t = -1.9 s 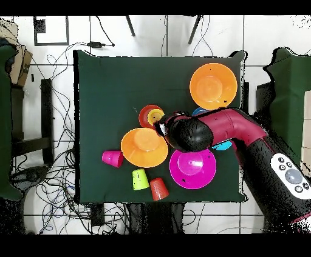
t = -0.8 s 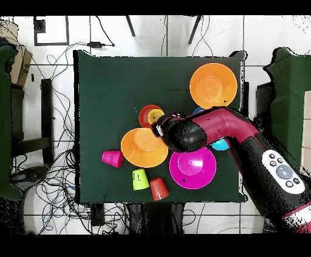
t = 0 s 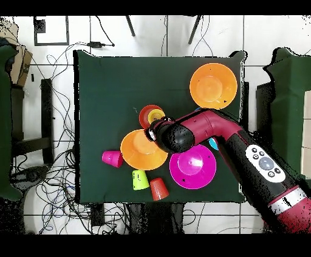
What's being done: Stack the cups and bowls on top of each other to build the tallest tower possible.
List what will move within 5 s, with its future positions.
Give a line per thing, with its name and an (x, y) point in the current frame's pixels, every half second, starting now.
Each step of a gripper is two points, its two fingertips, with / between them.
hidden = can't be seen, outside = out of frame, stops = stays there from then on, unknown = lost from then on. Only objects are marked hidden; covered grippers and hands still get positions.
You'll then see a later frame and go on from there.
gripper: (150, 128)/(158, 122) (150, 128)/(157, 123) (150, 127)/(158, 122) (154, 127)/(162, 122) (156, 127)/(164, 122) (158, 127)/(166, 122) (167, 133)/(175, 128) (169, 140)/(177, 136) (167, 146)/(175, 142) (172, 145)/(180, 140) (174, 143)/(182, 139)

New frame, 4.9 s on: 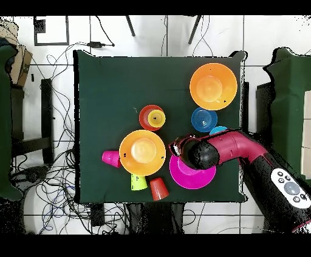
orange bowl: (142, 153) (142, 153) (142, 153) (142, 153) (142, 153) (142, 153) (140, 153) (139, 154) (140, 151) (145, 145) (147, 138)
lime green cup: (138, 180) (138, 180) (138, 180) (138, 180) (138, 180) (138, 181) (135, 182) (129, 182) (130, 182) (136, 182) (141, 180)
gripper: (174, 143)/(183, 138) (169, 144)/(177, 139) (160, 144)/(167, 138) (157, 145)/(165, 140) (156, 148)/(163, 142) (154, 148)/(162, 143) (157, 146)/(157, 146) (156, 146)/(156, 145) (157, 142)/(157, 142) (162, 133)/(162, 133) (166, 129)/(166, 129)

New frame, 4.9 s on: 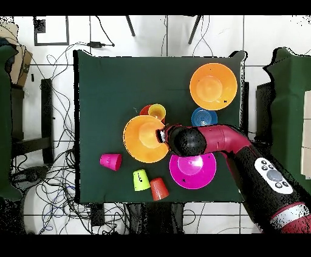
orange bowl: (146, 139) (148, 138) (151, 138) (152, 137) (149, 138) (146, 135) (148, 128) (150, 119) (149, 116) (149, 118) (154, 119)
gripper: (166, 129)/(166, 129) (167, 128)/(167, 128) (172, 131)/(172, 131) (177, 132)/(177, 132) (173, 133)/(173, 133) (168, 134)/(168, 134) (172, 127)/(172, 127) (174, 115)/(174, 115) (172, 112)/(172, 112) (171, 115)/(171, 115) (178, 117)/(178, 117)

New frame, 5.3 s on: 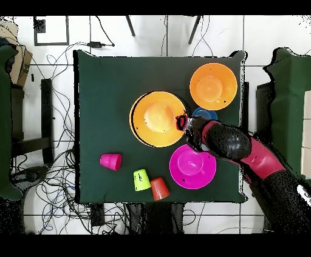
orange bowl: (158, 119) (157, 120) (155, 120) (151, 120) (148, 117) (149, 114) (151, 112) (152, 112) (152, 112) (154, 111) (156, 111)
gripper: (180, 118)/(180, 118) (179, 118)/(179, 118) (176, 119)/(176, 119) (171, 119)/(171, 119) (168, 116)/(168, 116) (171, 112)/(171, 112) (173, 109)/(173, 109) (173, 110)/(173, 110) (173, 110)/(173, 110) (175, 110)/(175, 110) (178, 110)/(178, 110)

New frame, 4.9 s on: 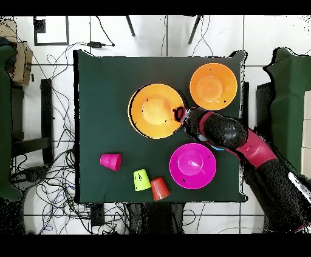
orange bowl: (156, 111) (157, 111) (157, 111) (159, 112) (158, 116) (155, 118) (153, 118) (152, 117) (154, 114) (157, 112) (158, 112)
gripper: (177, 110)/(177, 110) (178, 110)/(178, 110) (179, 110)/(179, 110) (180, 111)/(180, 111) (180, 115)/(180, 115) (176, 117)/(176, 117) (174, 117)/(174, 117) (173, 116)/(173, 116) (174, 113)/(174, 113) (178, 112)/(178, 112) (178, 112)/(178, 112)

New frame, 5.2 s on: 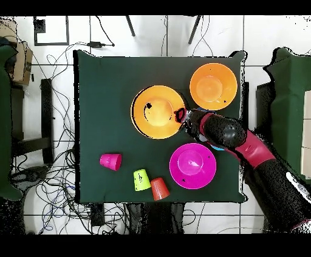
orange bowl: (158, 112) (160, 111) (161, 112) (158, 116) (154, 122) (155, 121) (155, 121) (158, 119) (158, 118) (156, 119) (154, 120)
gripper: (178, 112)/(178, 112) (182, 111)/(182, 111) (182, 111)/(182, 111) (179, 115)/(179, 115) (174, 126)/(174, 126) (174, 128)/(174, 128) (175, 128)/(175, 128) (178, 124)/(178, 124) (178, 122)/(178, 122) (175, 123)/(175, 123) (173, 124)/(173, 124)

